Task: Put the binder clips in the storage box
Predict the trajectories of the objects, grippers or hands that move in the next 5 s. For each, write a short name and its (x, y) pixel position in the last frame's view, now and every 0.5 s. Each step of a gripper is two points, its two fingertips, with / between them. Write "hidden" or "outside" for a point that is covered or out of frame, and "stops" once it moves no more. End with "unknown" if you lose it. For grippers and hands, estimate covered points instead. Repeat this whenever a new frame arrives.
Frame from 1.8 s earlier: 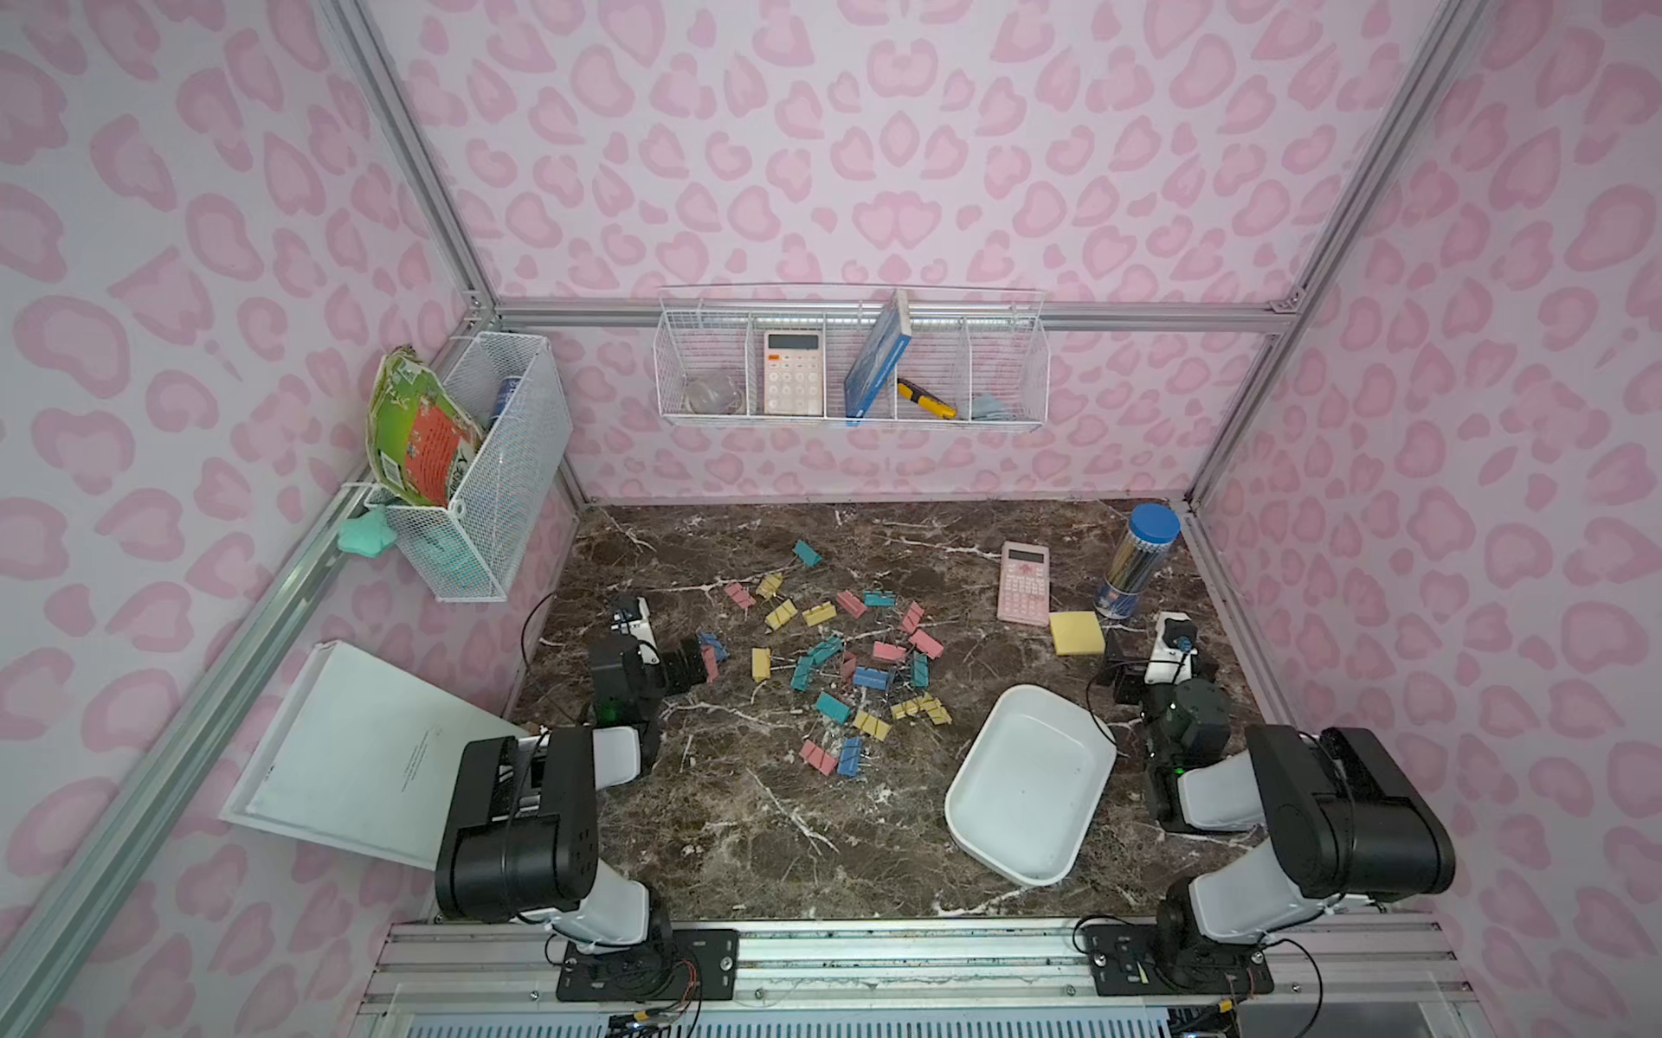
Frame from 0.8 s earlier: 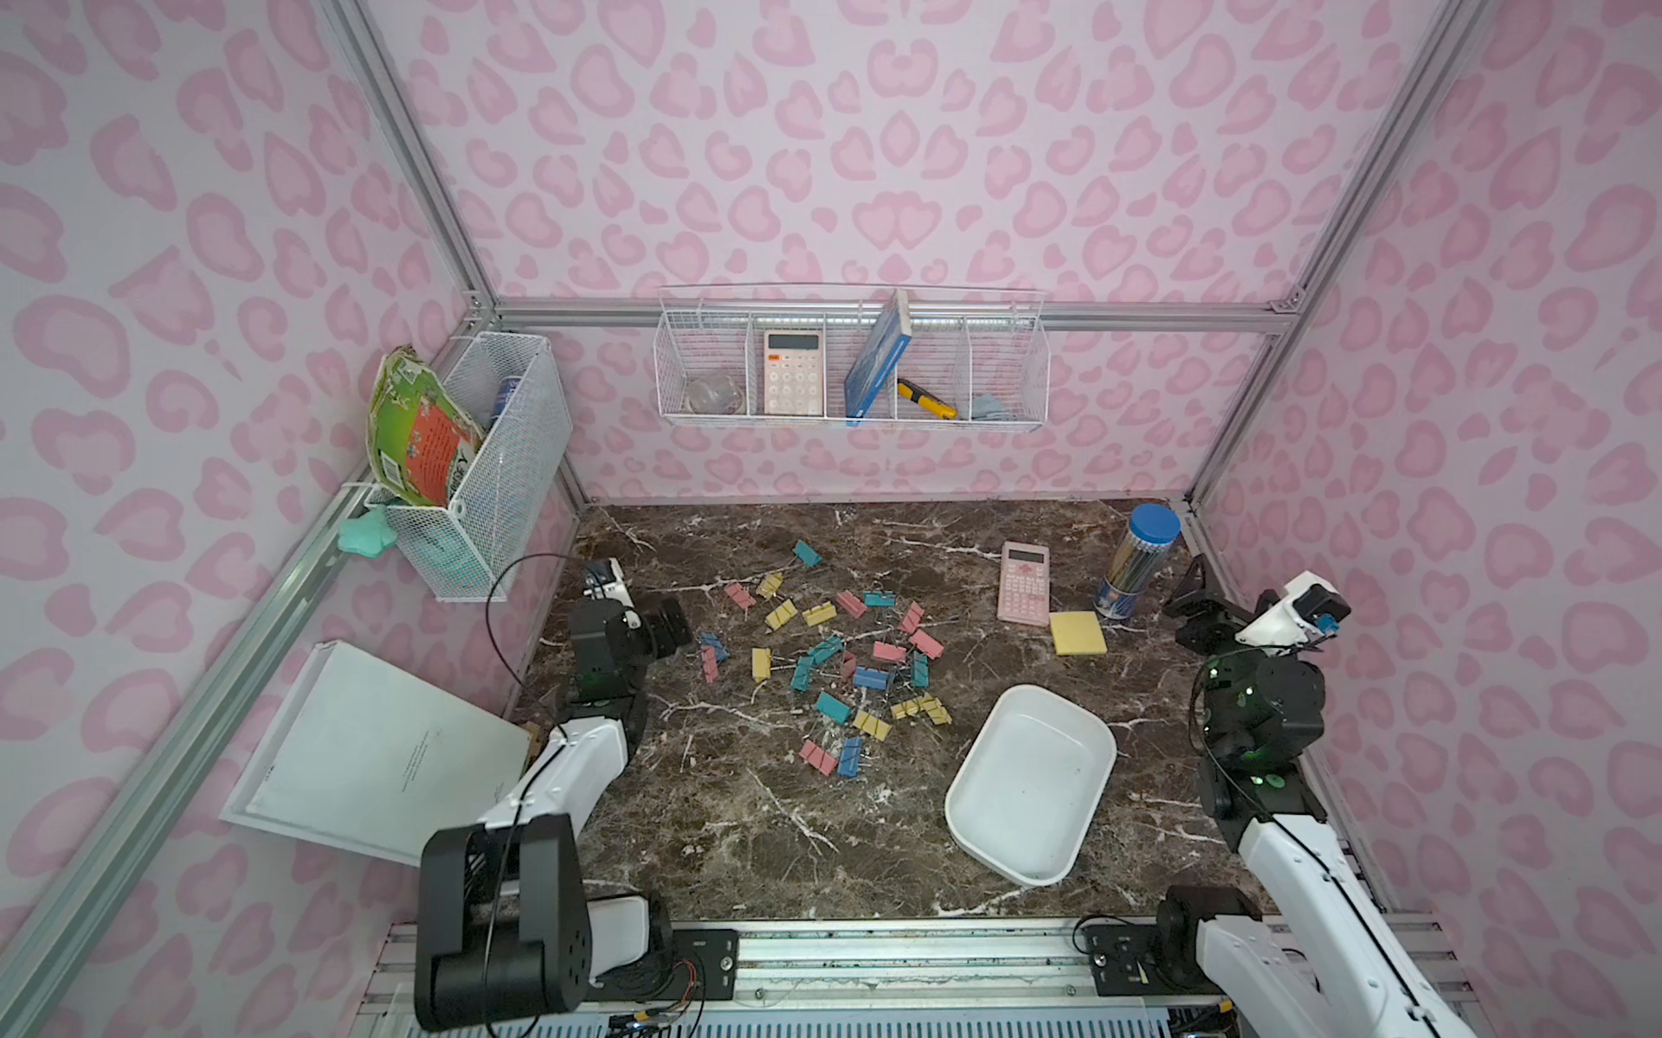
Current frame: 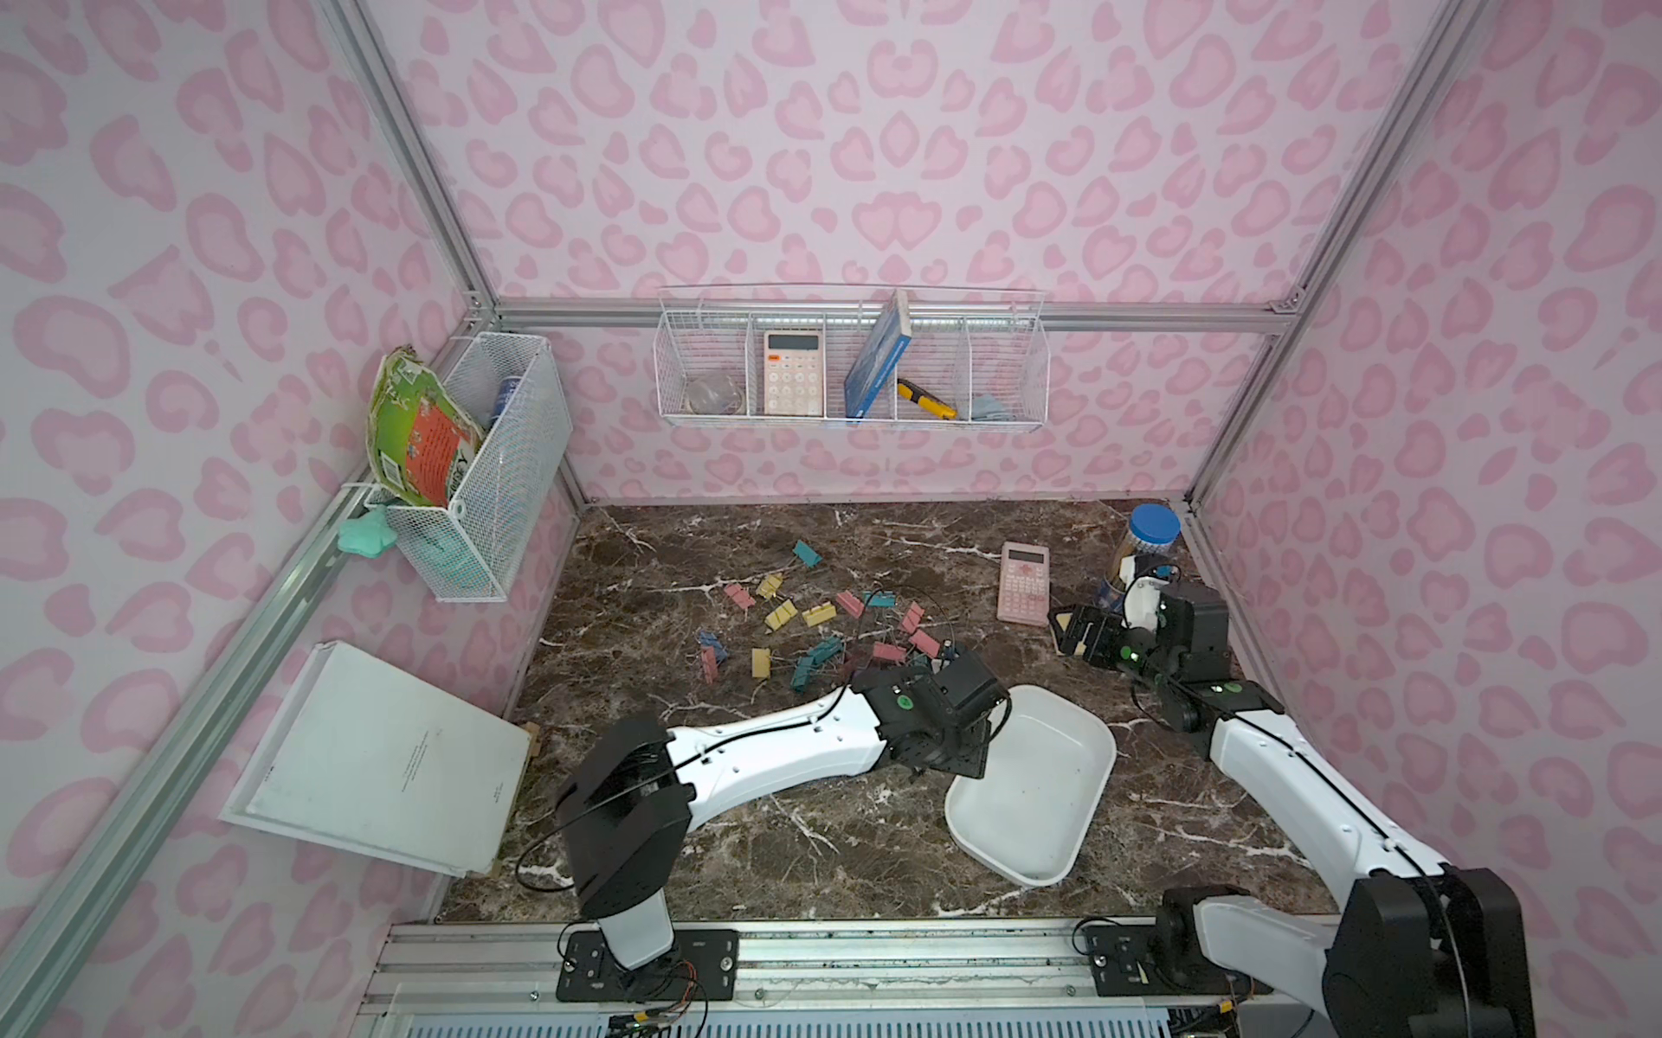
white storage box: (1031, 784) (1028, 786) (997, 799) (976, 808) (961, 814) (957, 819) (956, 823) (956, 809) (954, 800) (956, 825) (961, 825)
robot's left gripper: (932, 740)/(978, 750) (958, 771)/(967, 777) (924, 762)/(932, 775) (909, 669)/(948, 708) (794, 661)/(865, 667) (746, 636)/(818, 629) (719, 645)/(789, 627) (711, 652)/(779, 630) (715, 660)/(783, 640) (712, 657)/(780, 638) (667, 618)/(740, 602)
robot's right gripper: (1051, 612)/(1104, 625) (1057, 618)/(1115, 627) (1042, 634)/(1099, 638) (1022, 698)/(1068, 704) (998, 742)/(1027, 745) (1012, 782)/(1040, 787) (1032, 793)/(1070, 808) (1043, 806)/(1062, 813) (1036, 832)/(1042, 833) (1045, 844)/(1055, 845) (988, 674)/(1013, 679)

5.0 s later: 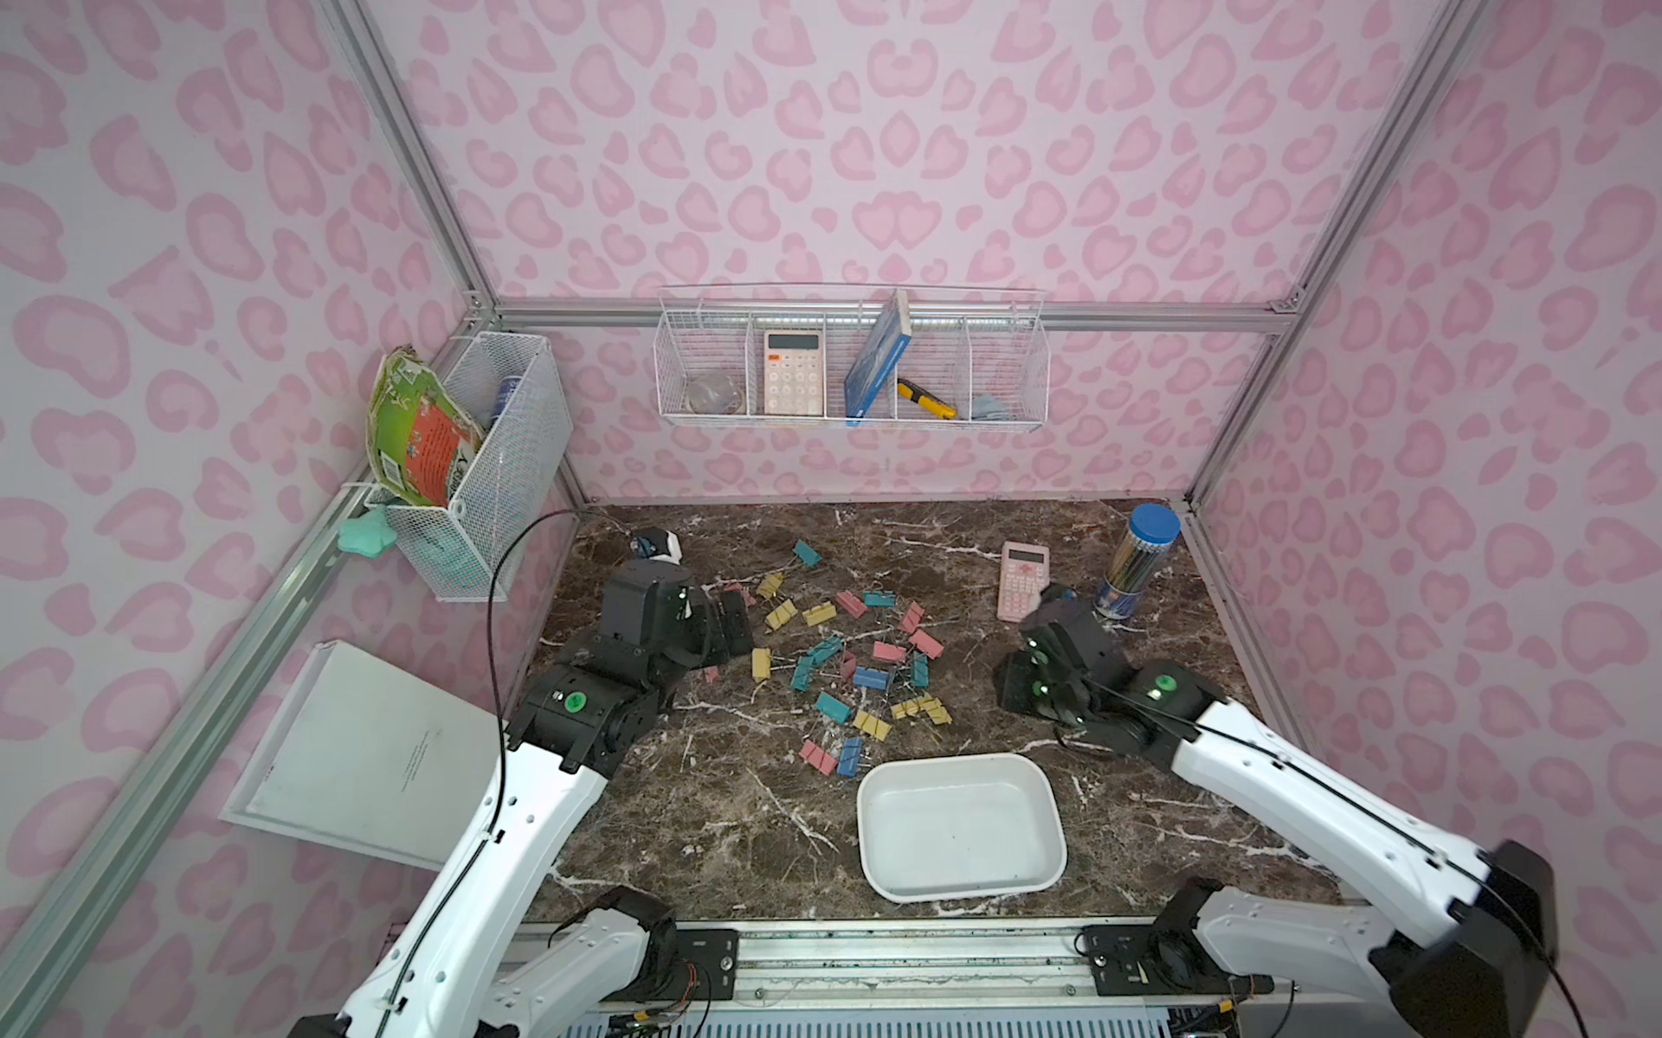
blue binder clip: (849, 755) (849, 755) (849, 757) (849, 758) (849, 759) (849, 760) (884, 767) (912, 781) (884, 811) stops
robot's left gripper: (667, 618)/(740, 602) (640, 639)/(699, 605) (643, 643)/(702, 608) (644, 644)/(703, 610) (647, 644)/(706, 611) (644, 644)/(704, 611) (676, 637)/(734, 614) (747, 625)/(797, 632) (732, 628)/(786, 632) (727, 629)/(783, 632) (661, 632)/(728, 615)
robot's right gripper: (988, 674)/(1014, 679) (844, 697)/(866, 698) (853, 731)/(878, 732) (847, 737)/(863, 738) (851, 748)/(864, 747) (853, 751)/(854, 751) (883, 663)/(884, 662) (922, 782)/(924, 782) (888, 810)/(889, 810) (889, 785)/(908, 782) (849, 680)/(867, 674)

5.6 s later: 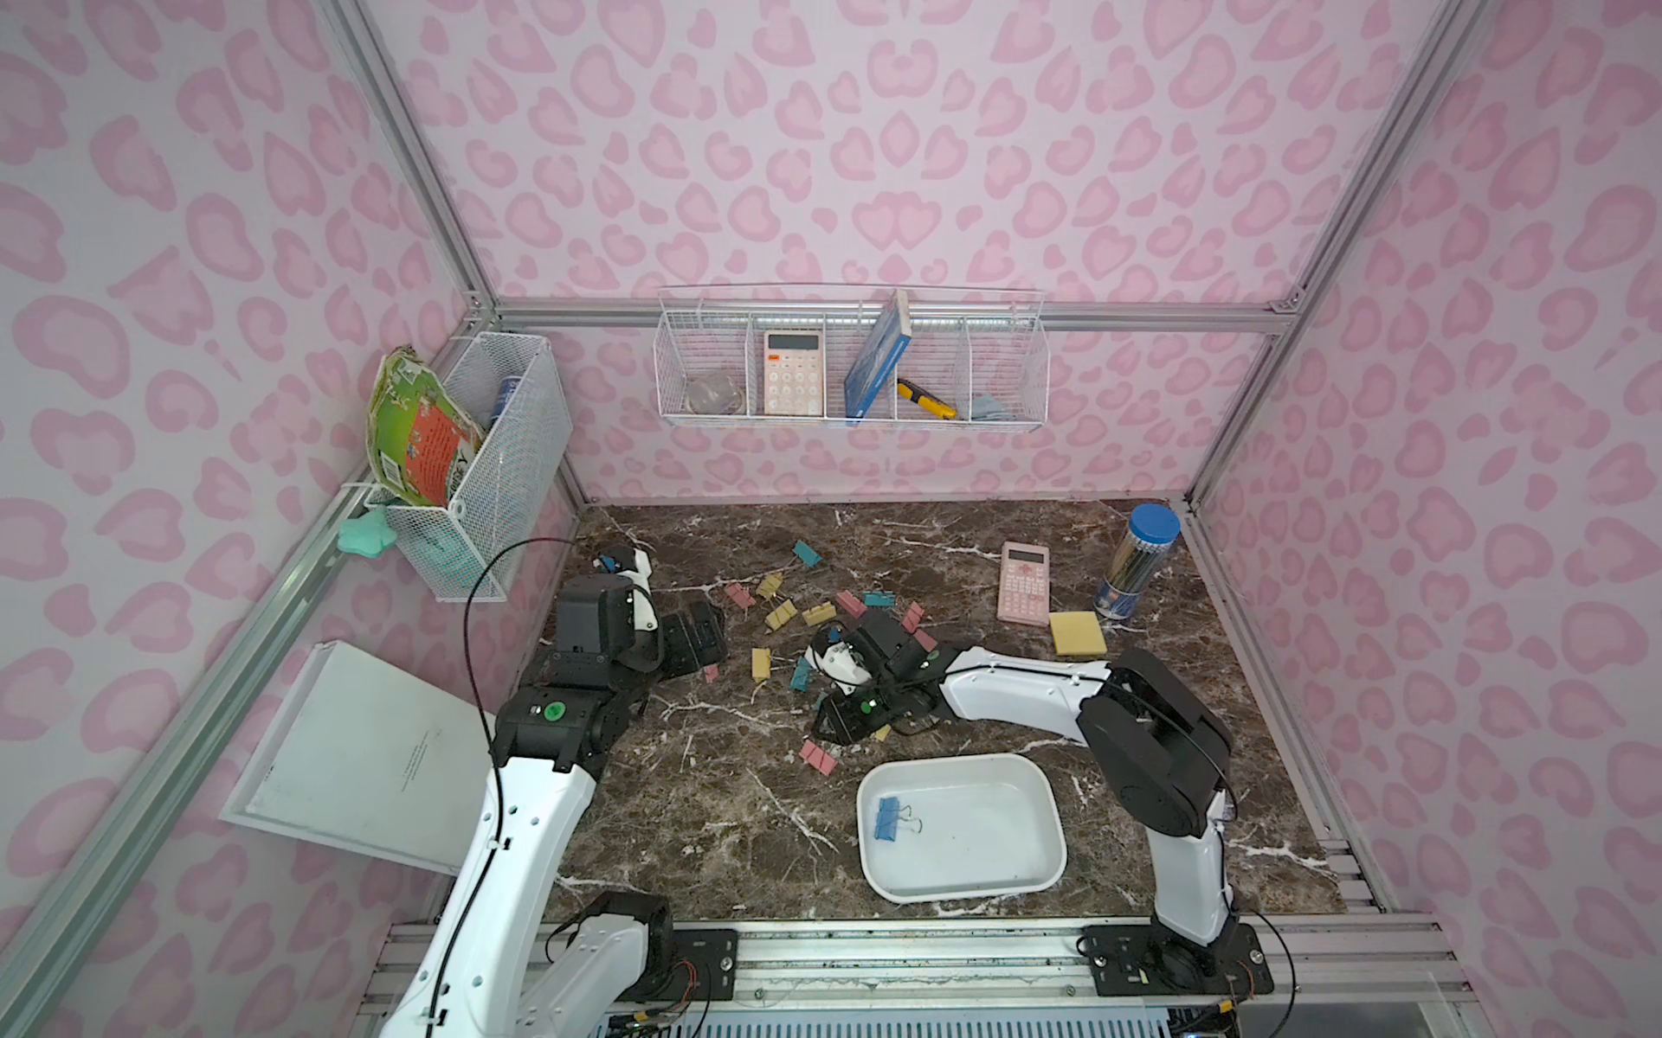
pink binder clip: (818, 755) (828, 761) (880, 806) (889, 858) stops
yellow binder clip: hidden hidden (906, 706) (906, 706) (906, 706) (906, 707) (906, 708) (904, 708) (898, 698) (904, 708) (900, 784)
yellow binder clip: hidden hidden (935, 708) (935, 708) (935, 708) hidden hidden hidden (943, 740) stops
robot's right gripper: (813, 732)/(829, 724) (813, 726)/(815, 725) (899, 770)/(901, 770) (898, 839)/(901, 838) (953, 669)/(968, 674) (900, 676)/(930, 661) (892, 692)/(901, 683) (897, 700)/(909, 688) (894, 680)/(896, 679) (921, 698)/(923, 697) (916, 794)/(918, 794)

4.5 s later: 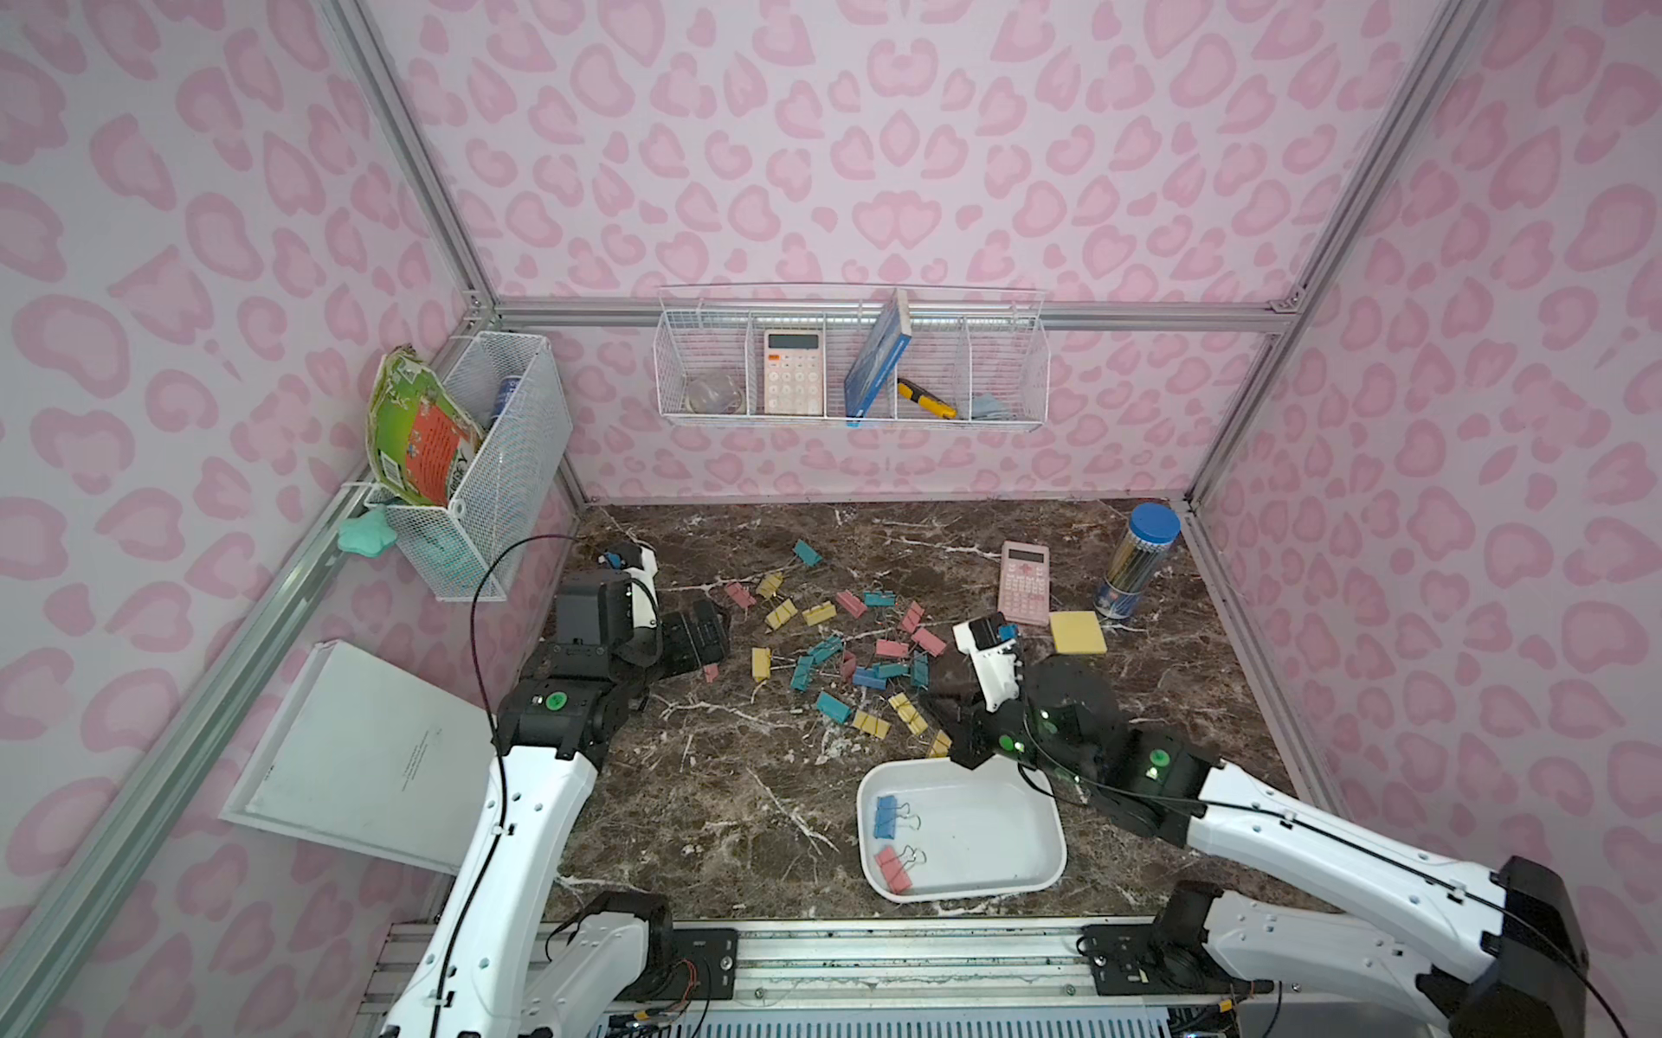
yellow binder clip: (904, 708) (900, 784) (892, 815) stops
robot's right gripper: (921, 698)/(923, 697) (916, 794)/(918, 794) (878, 793)/(886, 792) (895, 711)/(941, 711) (928, 660)/(970, 663) (901, 669)/(943, 670) (856, 691)/(884, 680) (859, 702)/(872, 696) (859, 702)/(864, 700) (852, 705)/(857, 702) (863, 681)/(864, 680)

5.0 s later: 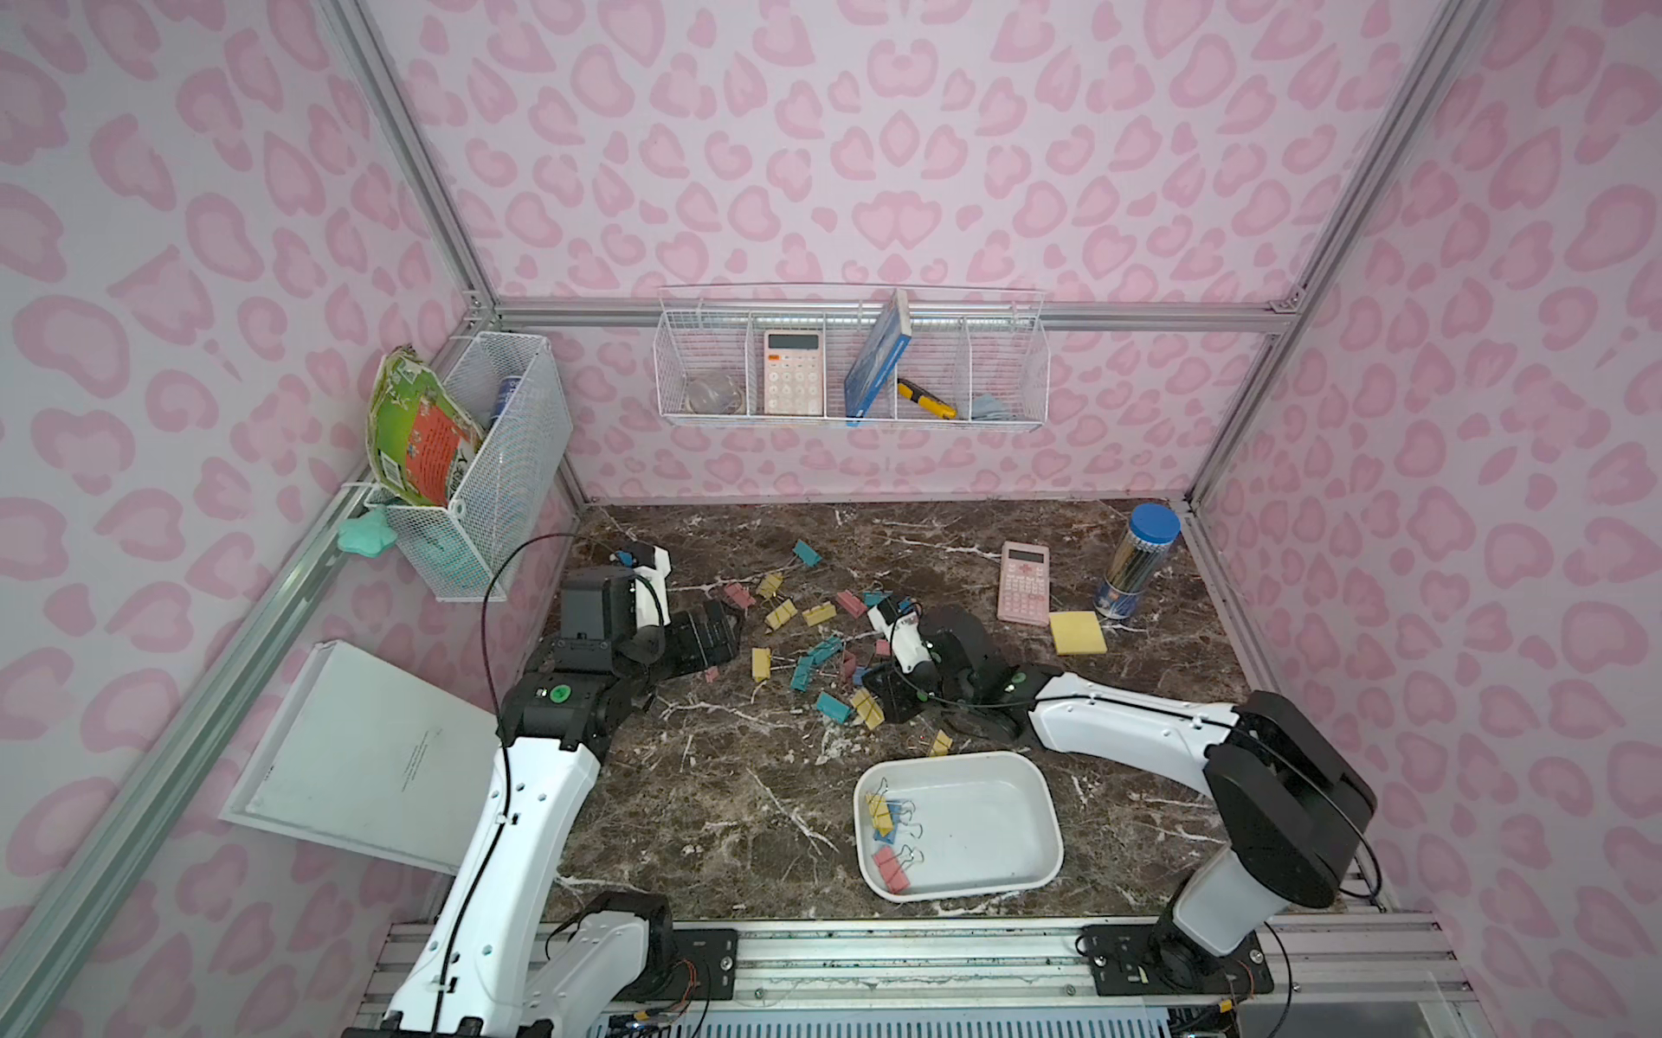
yellow binder clip: (867, 706) (887, 748) (907, 790) (920, 815) stops
robot's left gripper: (680, 634)/(743, 617) (677, 633)/(740, 616) (672, 633)/(736, 616) (677, 636)/(735, 619) (740, 643)/(785, 636) (802, 684)/(848, 696) (816, 686)/(855, 703) (817, 698)/(866, 718) (815, 705)/(863, 723) (821, 702)/(851, 713) (832, 701)/(846, 706)
robot's right gripper: (863, 681)/(864, 680) (928, 745)/(929, 744) (948, 781)/(950, 781) (922, 757)/(944, 757) (929, 634)/(955, 633) (952, 623)/(982, 619) stops

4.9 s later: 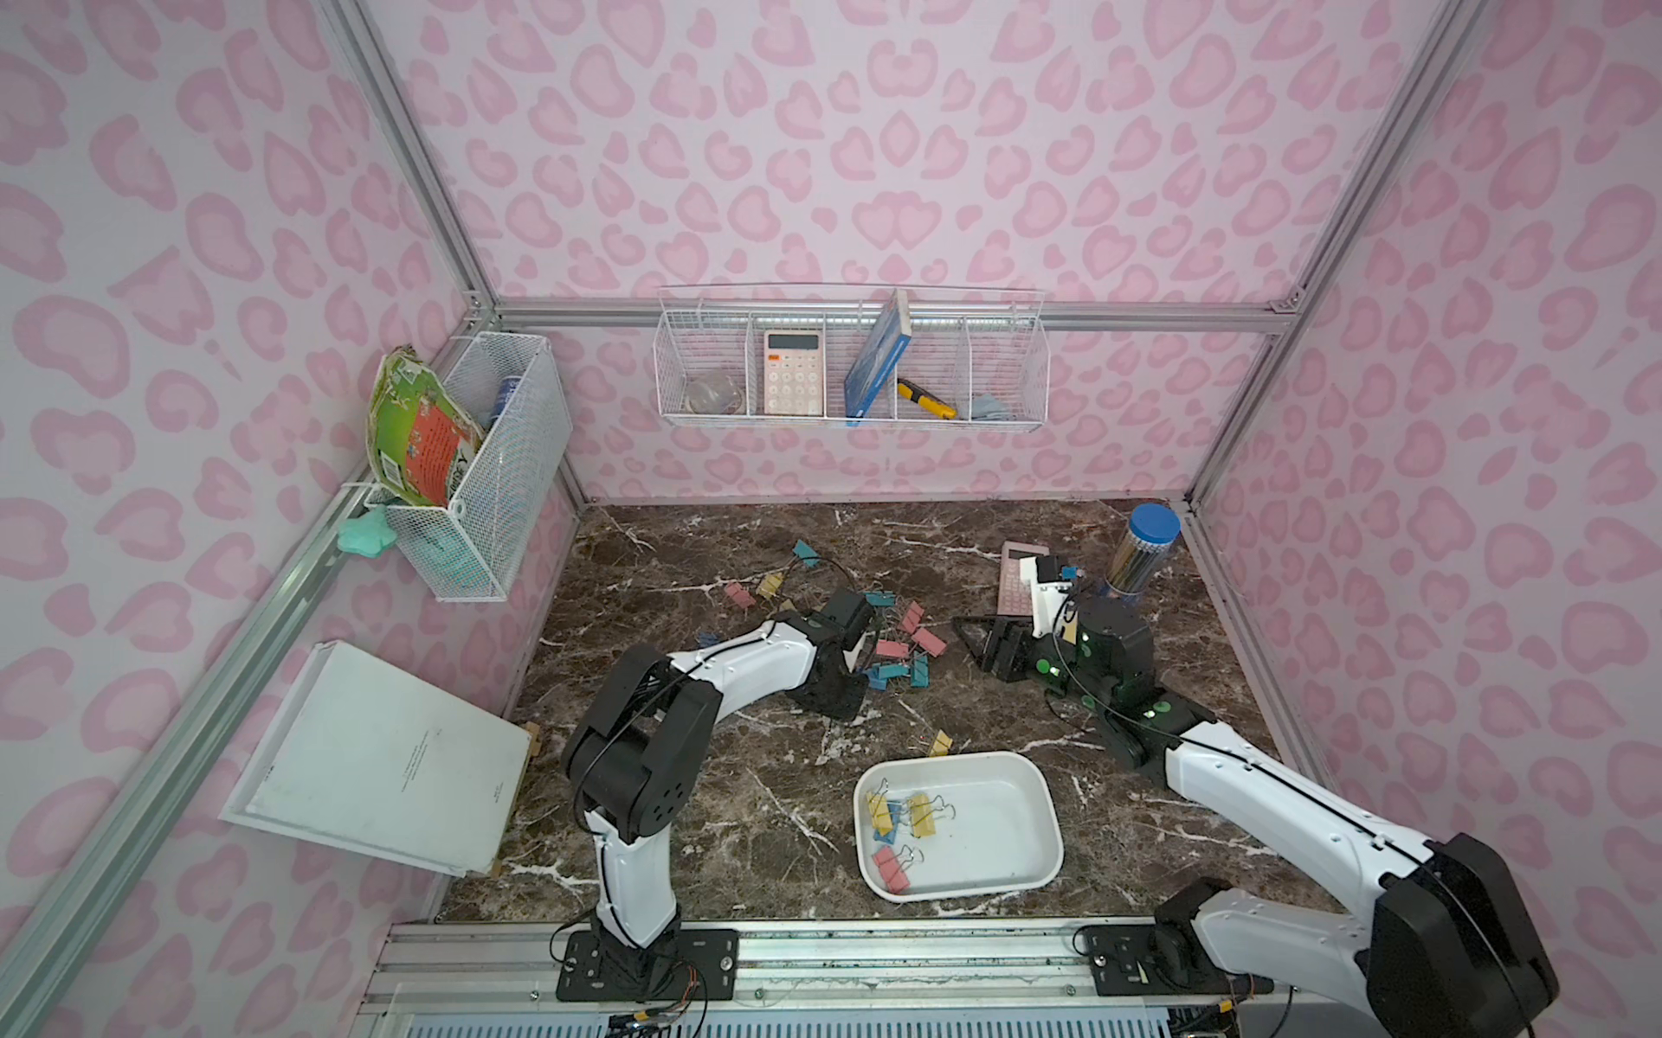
teal binder clip: (891, 670) (891, 670) hidden (891, 670) hidden hidden (891, 670) (891, 670) (886, 660) (880, 648) (874, 636)
robot's left gripper: (831, 704)/(846, 709) (837, 697)/(841, 699) (893, 693)/(899, 695) (917, 775)/(922, 778) (885, 696)/(916, 707) (719, 631)/(757, 630) (716, 646)/(784, 648) (726, 651)/(794, 659) stops
robot's right gripper: (953, 621)/(981, 620) (952, 620)/(981, 619) (1016, 612)/(1047, 629) (1025, 612)/(1054, 627) (944, 619)/(979, 621) (887, 656)/(922, 657) (884, 659)/(909, 683) (893, 662)/(902, 676) (899, 655)/(907, 669) (907, 664)/(909, 668) (891, 650)/(892, 651)

